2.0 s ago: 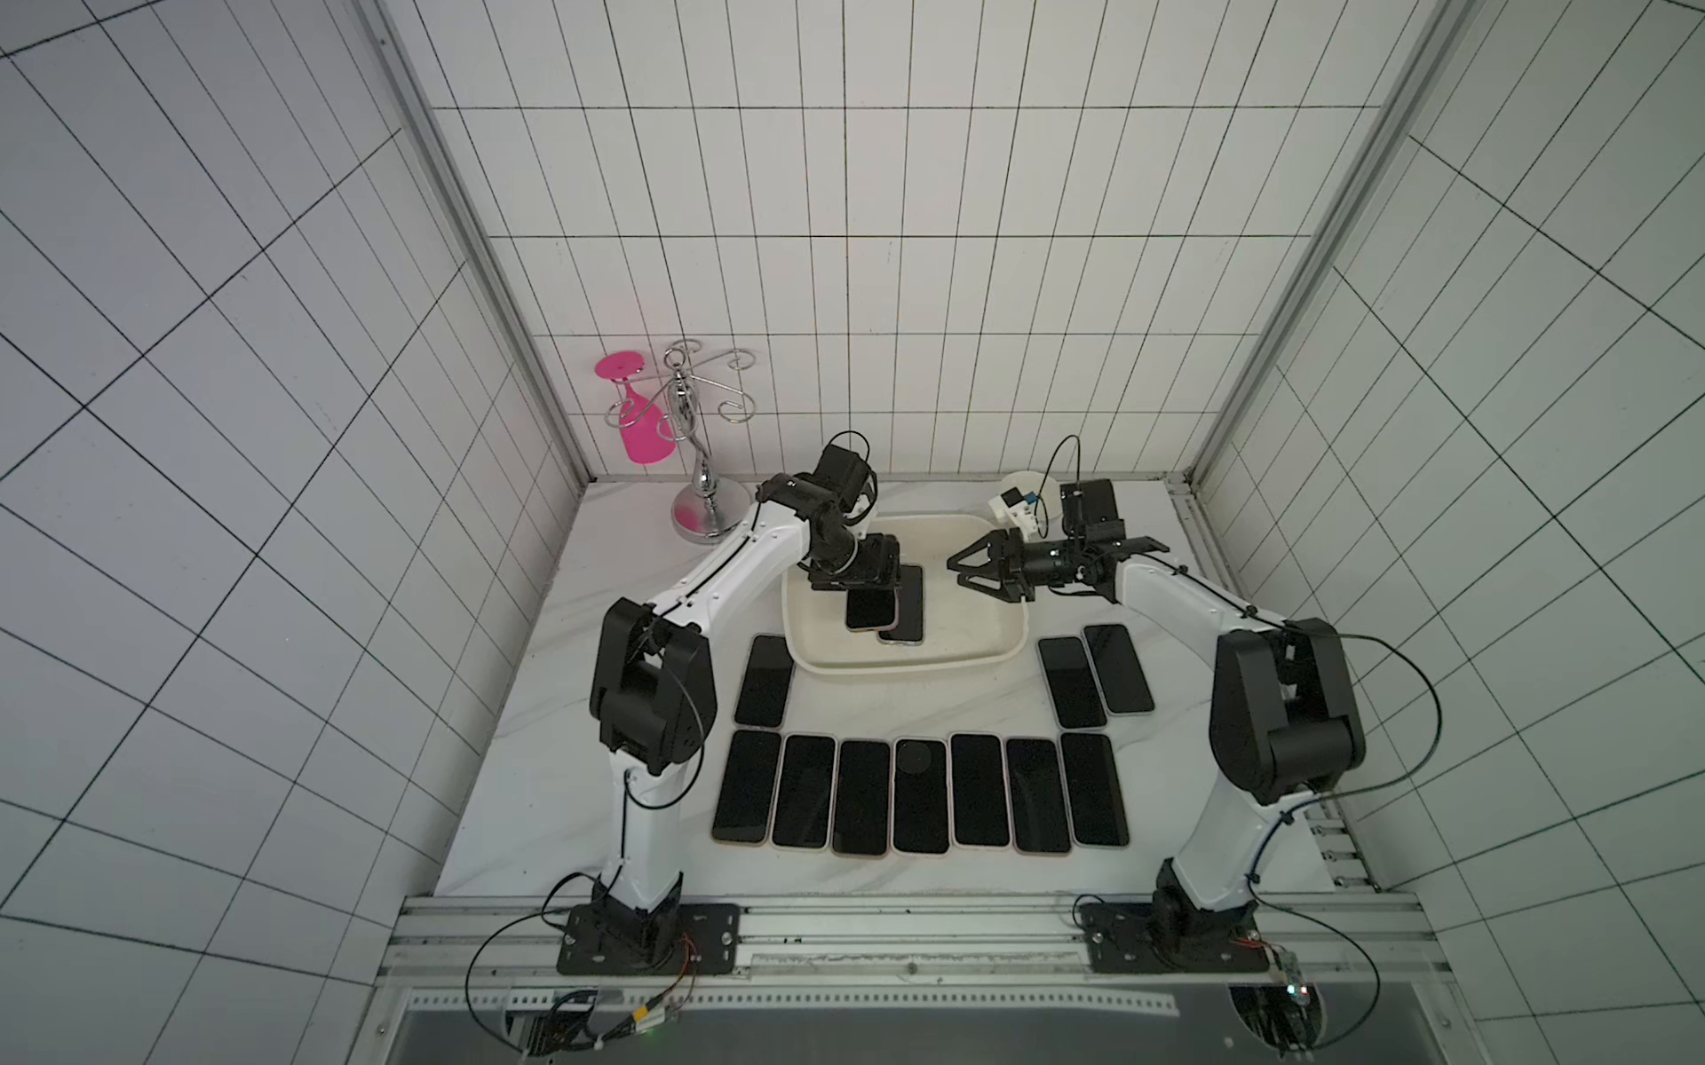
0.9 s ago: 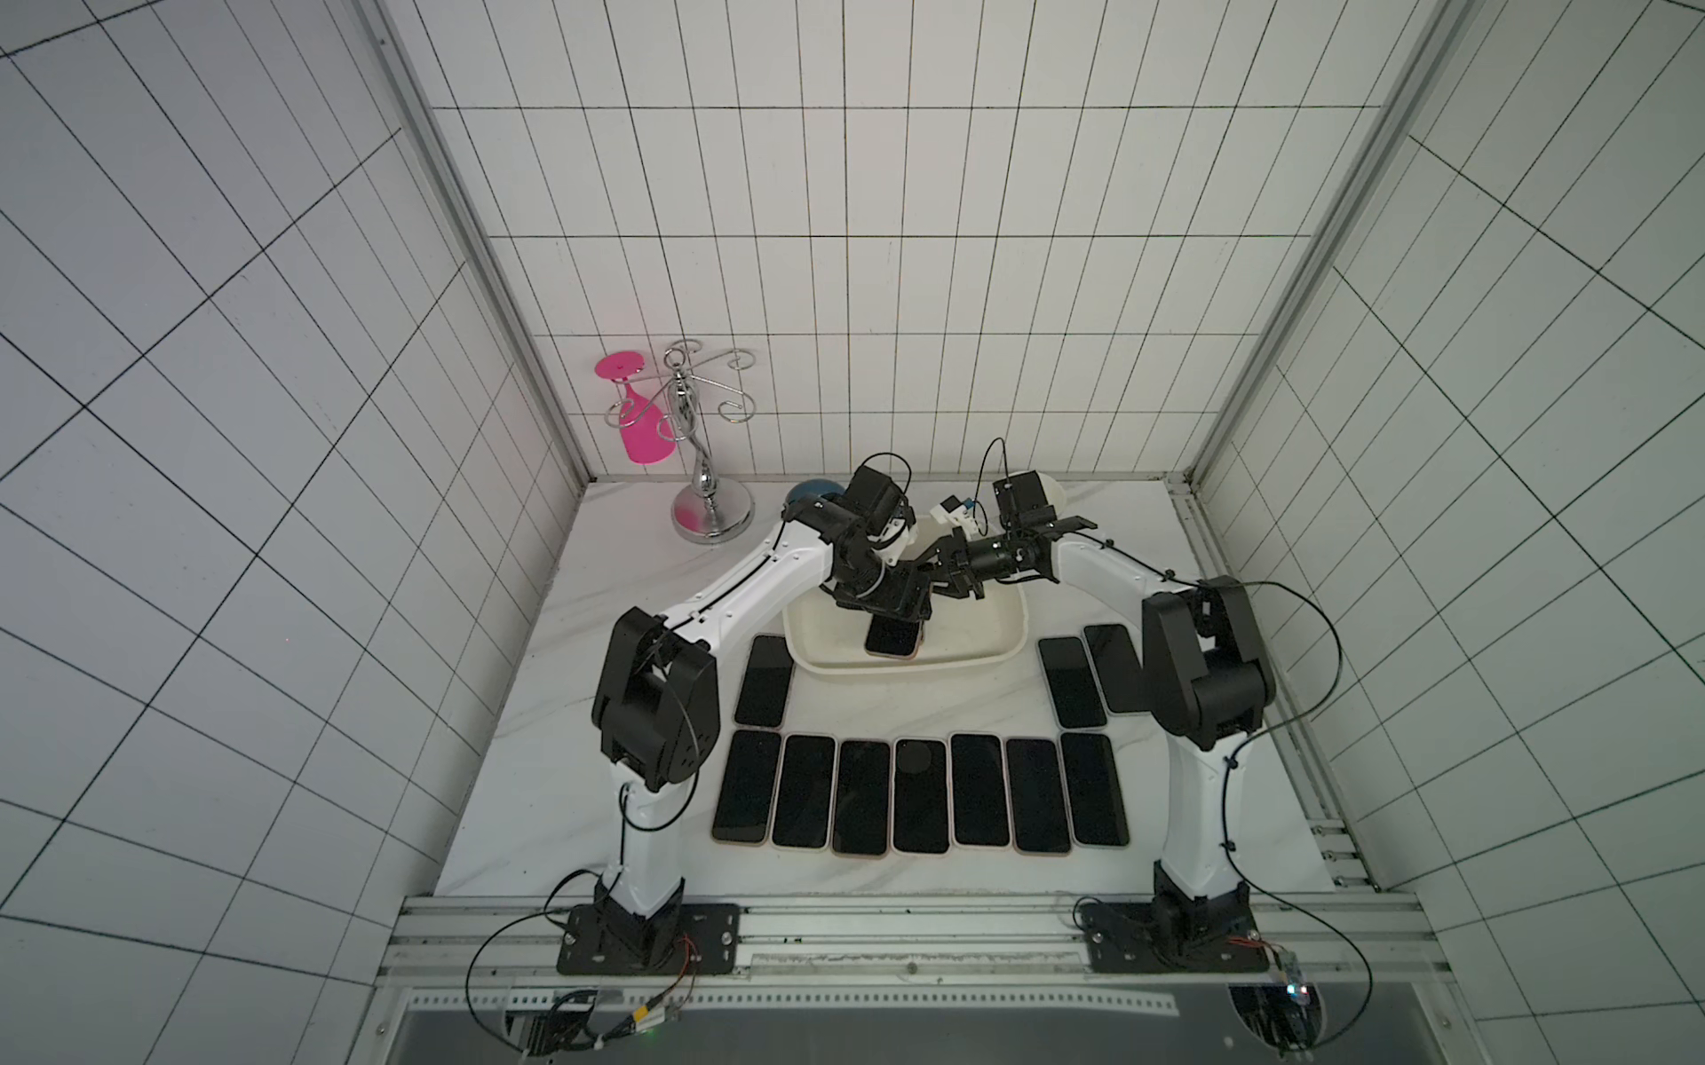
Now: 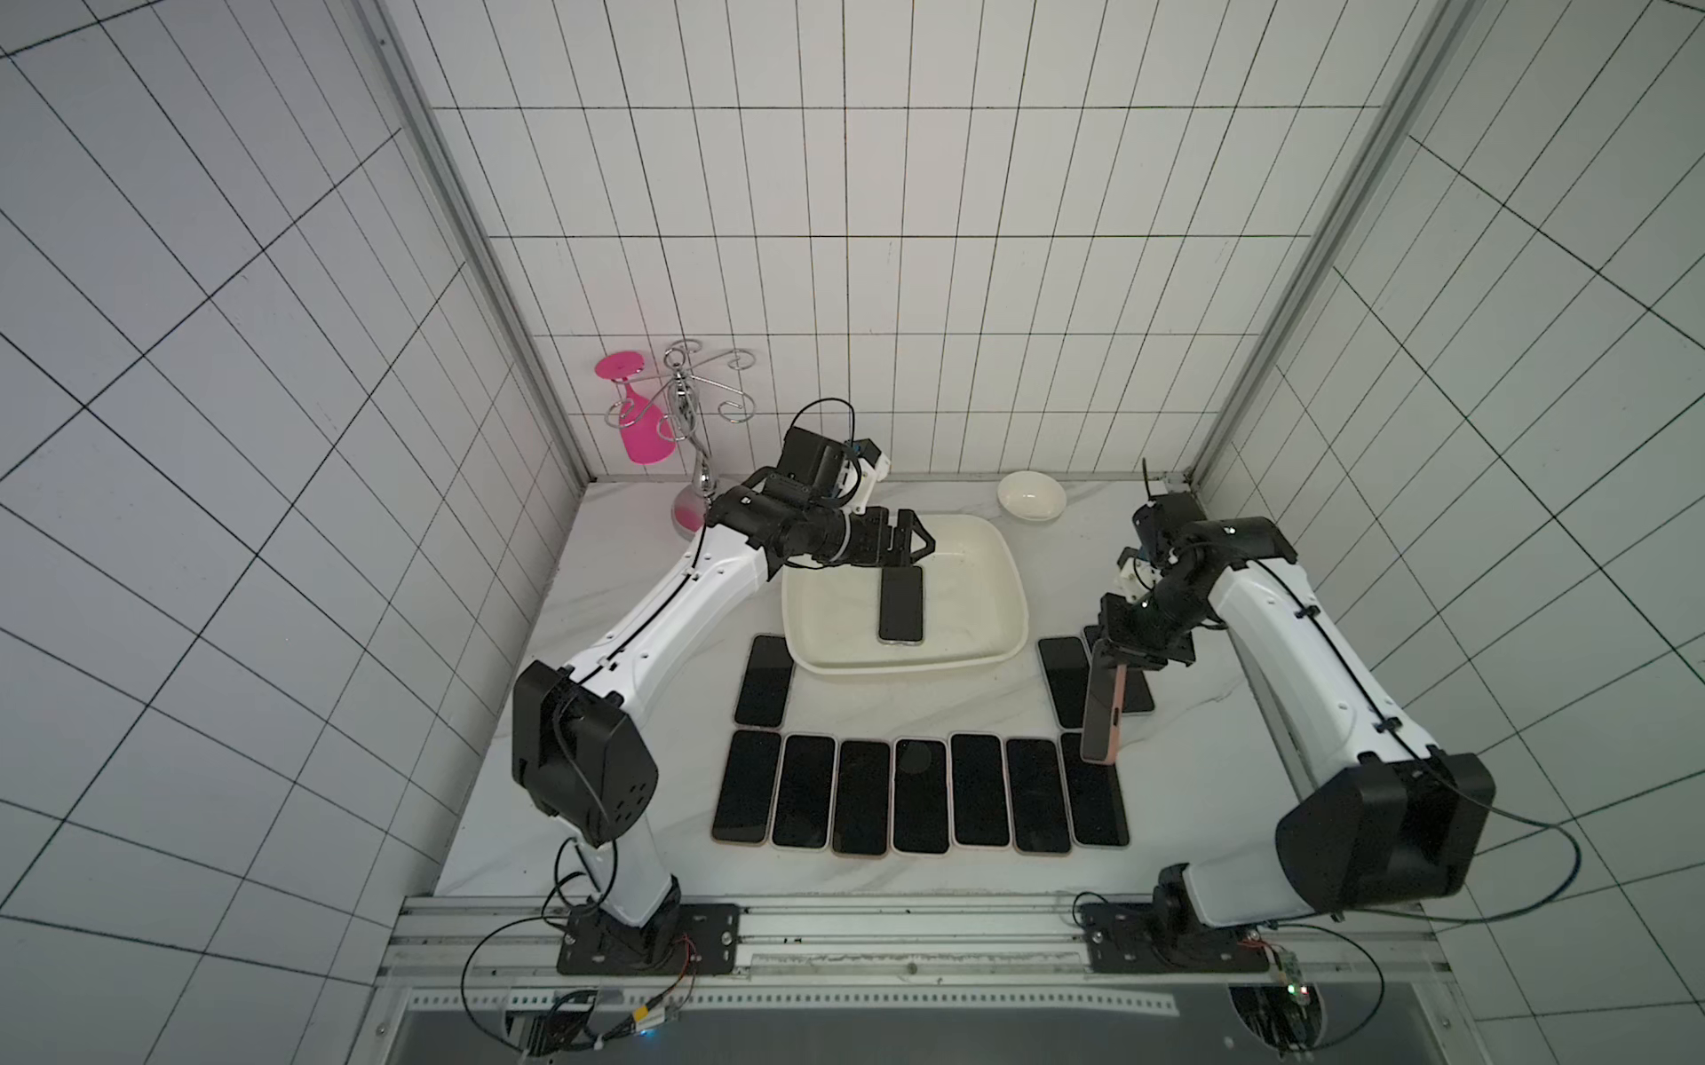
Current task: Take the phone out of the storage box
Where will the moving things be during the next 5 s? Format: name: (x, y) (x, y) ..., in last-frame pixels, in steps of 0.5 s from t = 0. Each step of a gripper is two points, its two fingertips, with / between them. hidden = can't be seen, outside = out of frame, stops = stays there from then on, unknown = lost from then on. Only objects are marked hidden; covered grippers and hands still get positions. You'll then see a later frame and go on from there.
black phone with pink case: (1100, 708) (1116, 737) (1132, 766) (1139, 772) stops
robot's left gripper: (876, 547)/(931, 546) (880, 586)/(933, 581) (881, 592)/(934, 585) (882, 602)/(935, 595) (882, 604)/(935, 597) (881, 606)/(934, 599) (879, 610)/(932, 604) (876, 619)/(929, 613) (863, 612)/(917, 606) (865, 577)/(922, 578) (877, 591)/(933, 602)
robot's right gripper: (1100, 662)/(1110, 665) (1126, 711)/(1137, 712) (1127, 741)/(1139, 741) (1125, 745)/(1136, 746) (1133, 744)/(1156, 747) (1150, 740)/(1179, 748) (1142, 734)/(1178, 747) (1146, 709)/(1181, 730) (1106, 633)/(1140, 645) (1088, 574)/(1124, 587) (1073, 570)/(1107, 582)

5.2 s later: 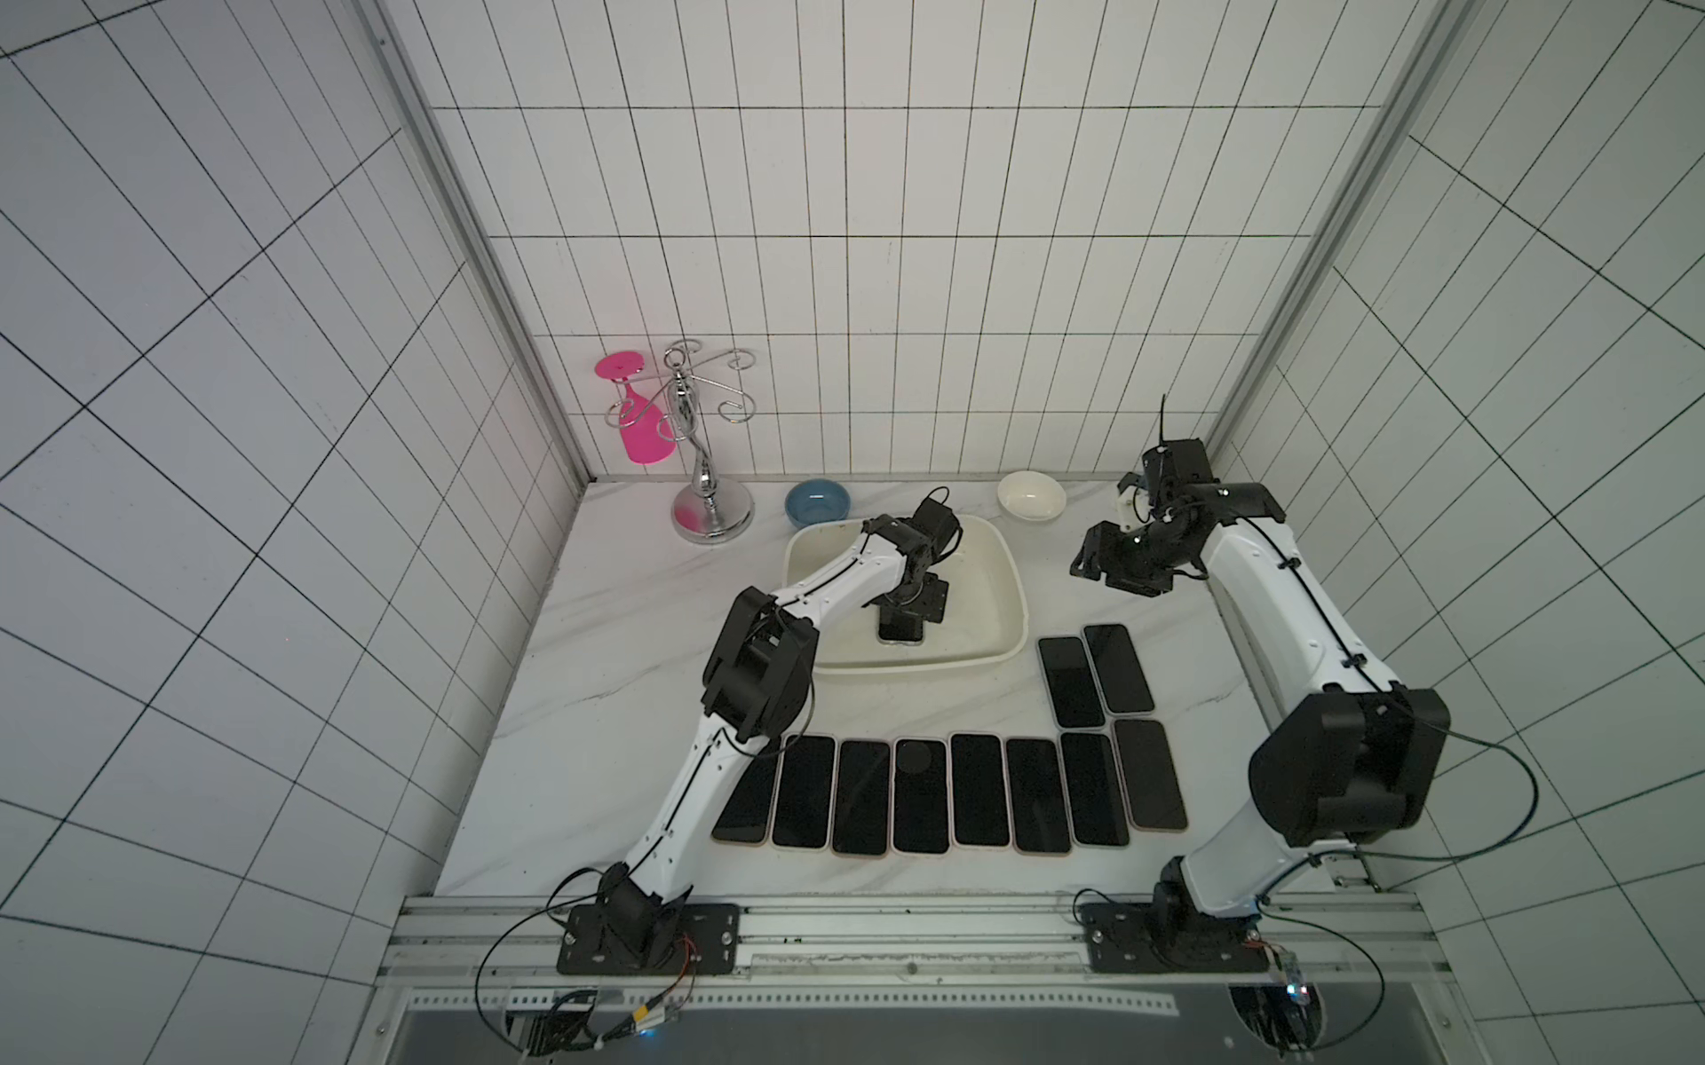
black phone: (900, 602) (893, 590) (885, 579) (880, 573) (887, 590) (886, 596) (916, 593) (996, 579) (1076, 564) (1071, 575) (1066, 585)
robot's left gripper: (873, 600)/(928, 612) (881, 605)/(928, 614) (865, 603)/(910, 614) (859, 571)/(908, 580) (865, 589)/(914, 599) (864, 596)/(913, 606) (859, 581)/(919, 588) (825, 526)/(889, 522) (813, 530)/(875, 524) (813, 548)/(872, 541) (810, 555)/(869, 548)
robot's right gripper: (1071, 571)/(1106, 581) (1067, 575)/(1101, 585) (1038, 577)/(1067, 590) (965, 522)/(982, 540) (905, 553)/(922, 571) (896, 568)/(908, 582) (902, 567)/(905, 572) (1014, 532)/(1018, 537) (1093, 539)/(1099, 544) (1078, 565)/(1084, 569) (1085, 572)/(1091, 578)

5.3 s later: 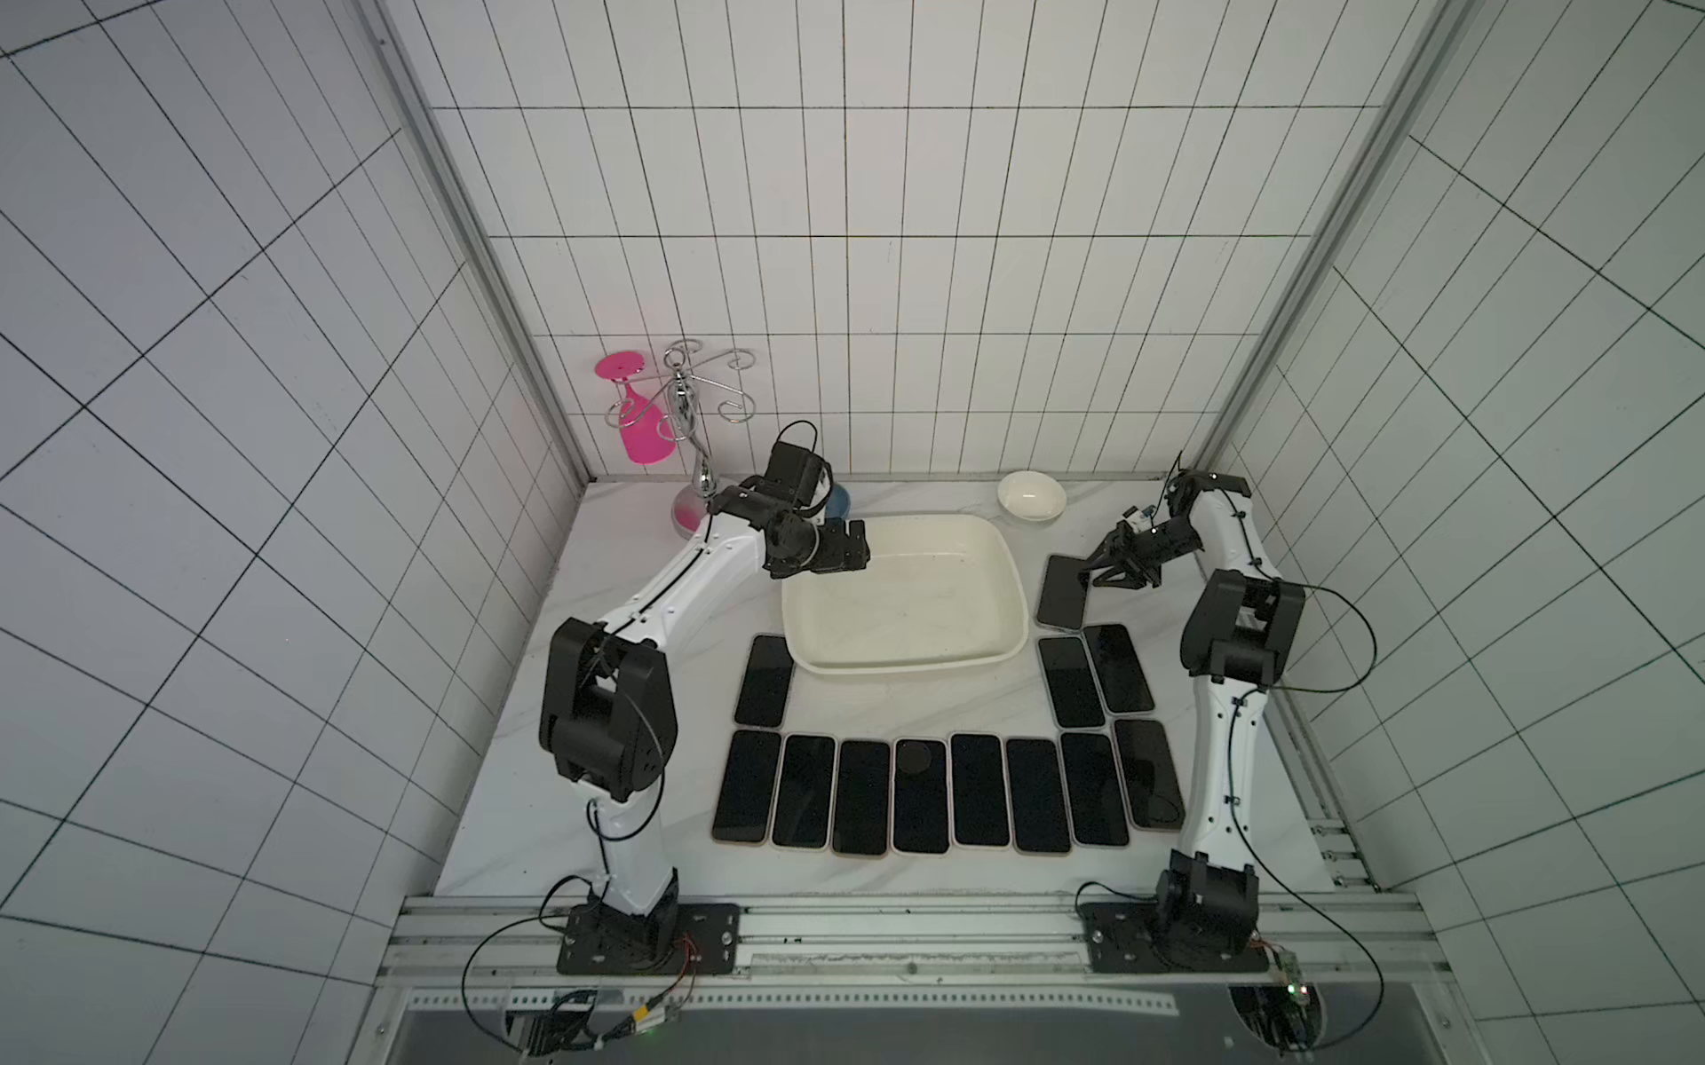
robot's left gripper: (810, 564)/(867, 556) (808, 575)/(865, 568) (806, 580)/(864, 572) (803, 584)/(860, 575) (802, 593)/(859, 584) (798, 606)/(855, 596) stops
robot's right gripper: (1084, 568)/(1097, 583) (1095, 575)/(1104, 584) (1100, 576)/(1102, 578) (1087, 556)/(1091, 560) (1082, 542)/(1088, 546) (1031, 577)/(1035, 579) (1097, 584)/(1102, 585) (1095, 571)/(1098, 572) (1079, 562)/(1083, 564) (1063, 558)/(1070, 561) (1076, 544)/(1084, 547)

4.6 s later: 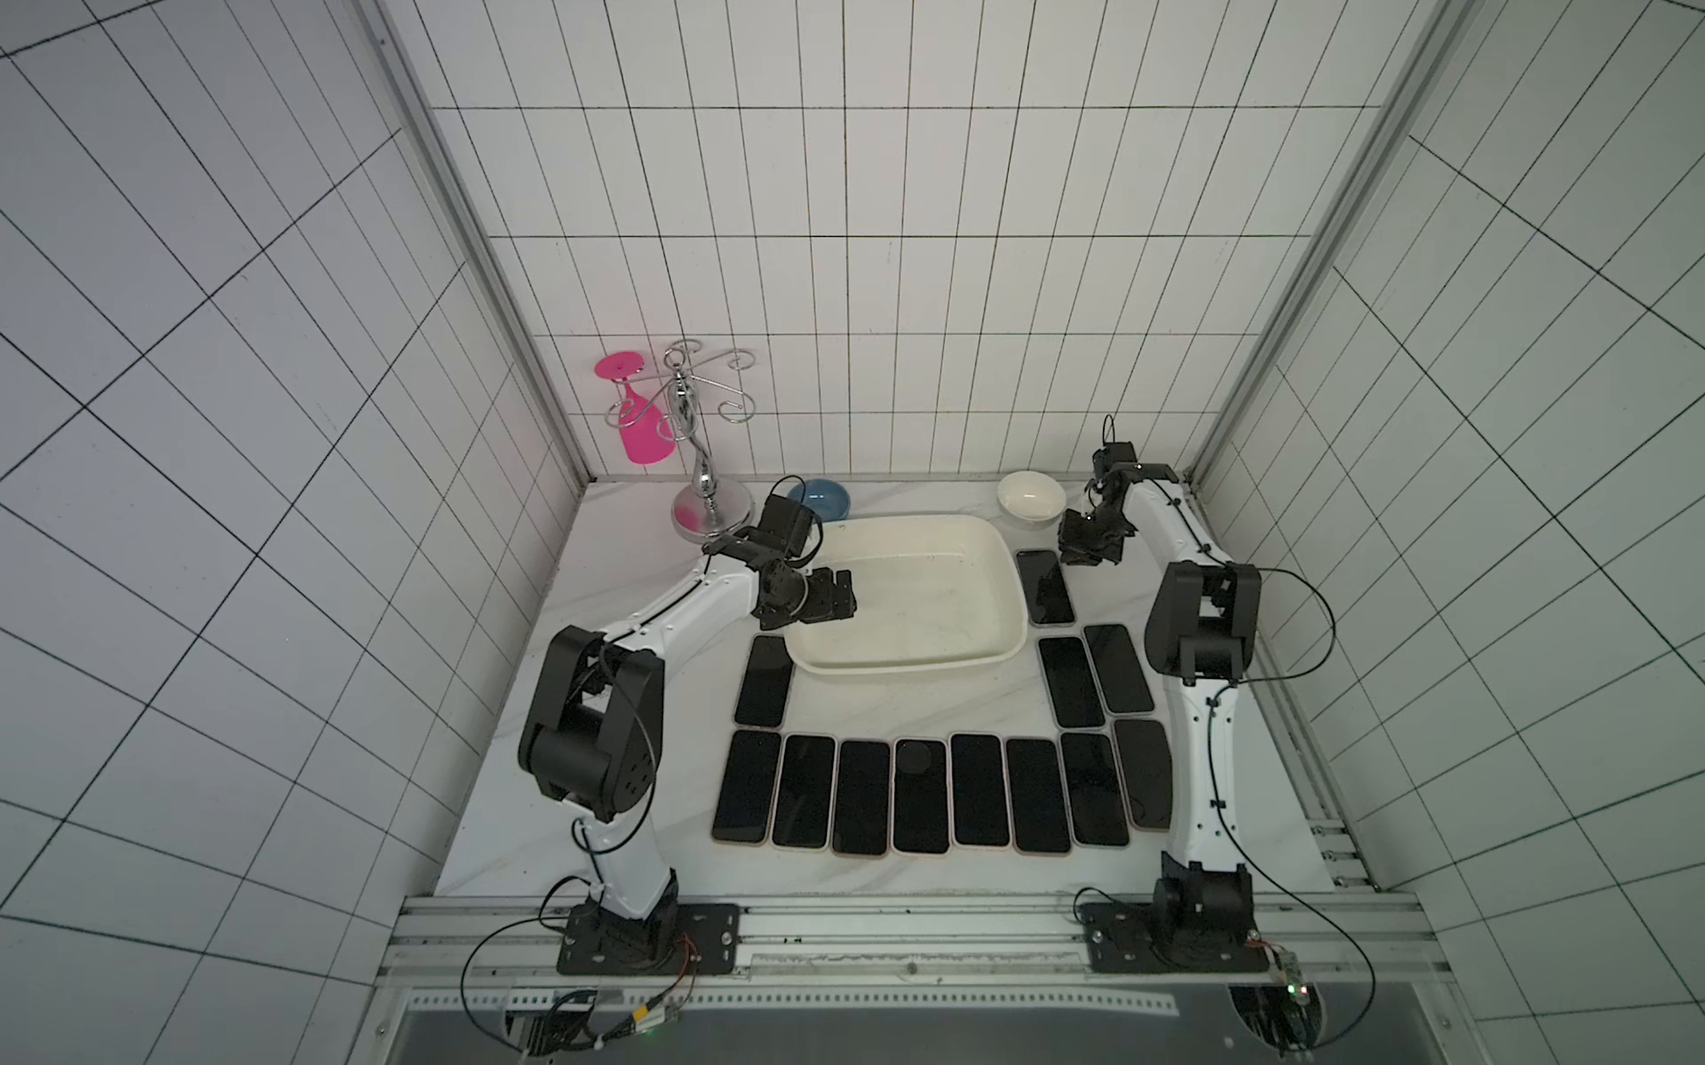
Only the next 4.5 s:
robot's left gripper: (796, 616)/(853, 607) (795, 616)/(852, 607) (779, 590)/(840, 578) (753, 587)/(817, 573) (748, 598)/(812, 584) (744, 598)/(809, 583) (597, 612)/(658, 577) (630, 633)/(690, 614) (629, 611)/(689, 593) unknown
robot's right gripper: (1064, 559)/(1071, 561) (1077, 540)/(1084, 543) (1047, 568)/(1053, 570) (1042, 612)/(1046, 614) (1048, 634)/(1053, 636) (1057, 590)/(1069, 595) (1143, 584)/(1210, 606) (1123, 626)/(1187, 642) (1127, 609)/(1191, 625) unknown

